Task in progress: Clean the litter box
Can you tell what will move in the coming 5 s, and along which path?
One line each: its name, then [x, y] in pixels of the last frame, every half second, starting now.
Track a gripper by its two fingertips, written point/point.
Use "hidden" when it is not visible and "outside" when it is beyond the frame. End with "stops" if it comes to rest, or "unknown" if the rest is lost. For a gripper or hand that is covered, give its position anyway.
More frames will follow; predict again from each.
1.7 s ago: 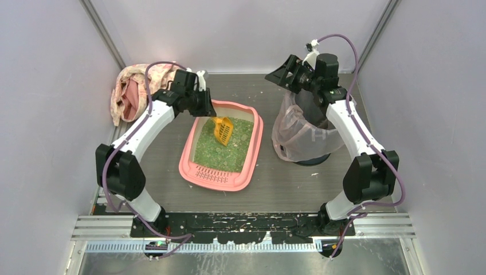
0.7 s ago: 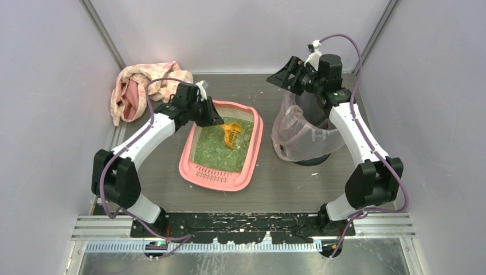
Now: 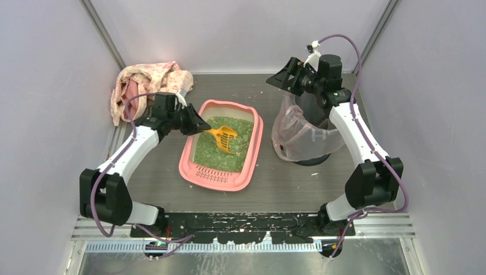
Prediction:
yellow slotted litter scoop: [222, 138] [225, 140] [228, 141] [230, 140] [229, 137] [223, 133] [226, 135] [232, 134] [237, 132] [235, 129] [230, 125]
robot's left gripper: [208, 129]/[210, 127] [203, 131]/[205, 130] [219, 131]/[221, 130] [214, 135]/[216, 133] [211, 130]/[213, 128] [203, 130]/[204, 128] [207, 126]/[209, 125] [218, 125]/[220, 124] [222, 124]/[224, 122] [217, 121]/[218, 119] [207, 119]/[208, 117]

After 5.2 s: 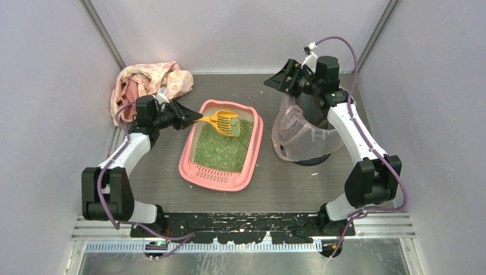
yellow slotted litter scoop: [223, 122] [220, 130] [220, 130] [222, 127] [221, 128] [221, 123] [233, 102] [262, 80] [297, 87] [309, 98] [304, 89]
small green litter clump: [235, 122] [233, 130] [233, 128] [232, 126] [229, 132] [226, 130] [239, 110] [267, 89] [299, 96] hidden hidden
robot's left gripper: [201, 117]/[202, 115] [195, 128]/[195, 126] [193, 130]/[193, 127] [195, 127]/[195, 125] [193, 131]/[192, 129] [191, 125]/[191, 123] [207, 101]/[207, 98] [238, 70]/[238, 67] [278, 67]/[279, 65] [296, 82]/[298, 83] [292, 83]/[294, 85]
robot's right gripper: [264, 83]/[275, 88] [259, 83]/[270, 87] [257, 83]/[268, 88] [256, 85]/[267, 90] [255, 87]/[266, 92] [255, 79]/[266, 84] [265, 67]/[276, 73] [280, 51]/[292, 54] [289, 54]/[303, 57] [286, 66]/[299, 69] [284, 67]/[297, 71]

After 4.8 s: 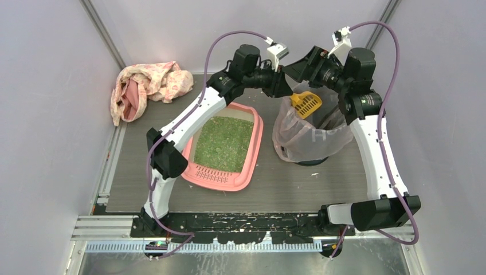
yellow slotted litter scoop: [305, 103] [301, 62] [254, 83] [225, 120] [209, 138] [209, 145] [221, 147] [223, 145] [216, 139] [218, 142] [224, 140]
robot's left gripper: [291, 90]/[293, 92] [279, 53]/[281, 53] [233, 74]/[235, 73] [209, 110]/[211, 110] [191, 125]/[195, 125] [199, 134]/[202, 134] [214, 139]/[217, 138] [204, 134]/[207, 132] [198, 133]/[200, 131] [203, 131]/[205, 130] [208, 134]/[210, 133]
robot's right gripper: [284, 68]/[297, 72] [287, 65]/[300, 68] [306, 53]/[320, 60] [322, 58]/[336, 68] [313, 65]/[325, 75] [312, 67]/[324, 77] [310, 70]/[322, 80] [310, 71]/[321, 81] [309, 71]/[321, 81] [303, 68]/[313, 77] [271, 77]/[281, 82]

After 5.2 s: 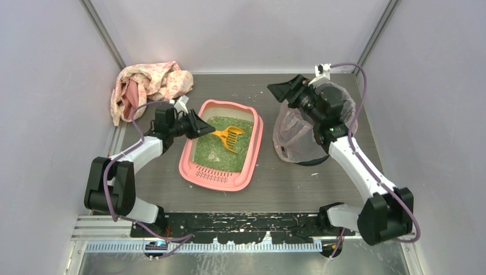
yellow slotted litter scoop: [229, 137] [230, 133] [234, 127] [232, 124] [220, 126] [225, 128] [234, 130] [242, 131] [241, 129] [235, 124] [239, 125]
robot's left gripper: [212, 130]/[213, 129] [212, 127]/[214, 126] [219, 119]/[220, 117] [209, 123]/[211, 122] [202, 126]/[204, 124] [215, 111]/[217, 110] [223, 108]/[226, 107] [232, 121]/[234, 120] [226, 122]/[228, 120] [217, 115]/[218, 113] [221, 118]/[223, 117]
robot's right gripper: [270, 85]/[280, 89] [283, 94]/[295, 94] [281, 106]/[293, 107] [282, 107]/[295, 108] [282, 109]/[295, 110] [280, 110]/[293, 110] [281, 110]/[294, 111] [282, 113]/[295, 113] stops

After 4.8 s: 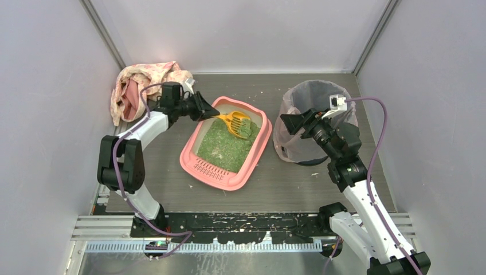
yellow slotted litter scoop: [235, 123] [244, 128] [240, 126] [232, 121] [230, 117] [222, 124] [220, 121] [224, 117] [229, 113] [231, 120] [230, 124]
elongated green litter clump: hidden hidden [250, 131] [242, 125] [242, 123] [234, 128] [234, 124] [235, 120] [237, 116] [236, 124] [235, 130]
robot's left gripper: [217, 115]/[219, 113] [228, 120]/[229, 118] [225, 119]/[227, 117] [212, 115]/[213, 113] [209, 113]/[210, 111] [199, 123]/[200, 121] [196, 124]/[196, 122] [199, 123]/[198, 121] [205, 118]/[204, 116] [205, 124]/[204, 122] [204, 127]/[204, 126]

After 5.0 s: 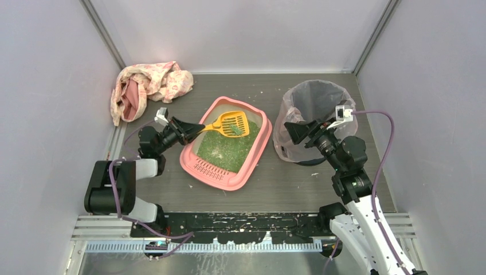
yellow slotted litter scoop: [230, 125] [232, 128] [227, 128] [229, 98] [262, 72] [298, 84] [308, 95] [301, 91] [264, 107] [227, 122] [216, 125]
elongated green litter clump: [235, 130] [240, 133] [235, 133] [236, 103] [269, 78] [302, 93] [312, 110] [317, 127] hidden hidden hidden
robot's left gripper: [204, 127]/[204, 126] [207, 130]/[207, 128] [202, 131]/[202, 129] [202, 106]/[202, 104] [227, 70]/[227, 68] [279, 72]/[281, 72] [289, 87]/[291, 90] [289, 85]/[290, 88] [221, 53]/[223, 53] [202, 111]/[205, 111] [204, 115]/[207, 115]
robot's right gripper: [287, 122]/[300, 121] [288, 124]/[301, 122] [288, 125]/[302, 123] [295, 127]/[309, 124] [314, 136]/[329, 130] [319, 142]/[335, 137] [319, 142]/[336, 138] [315, 142]/[332, 138] [307, 141]/[323, 138] [291, 133]/[305, 131] [288, 131]/[301, 128]

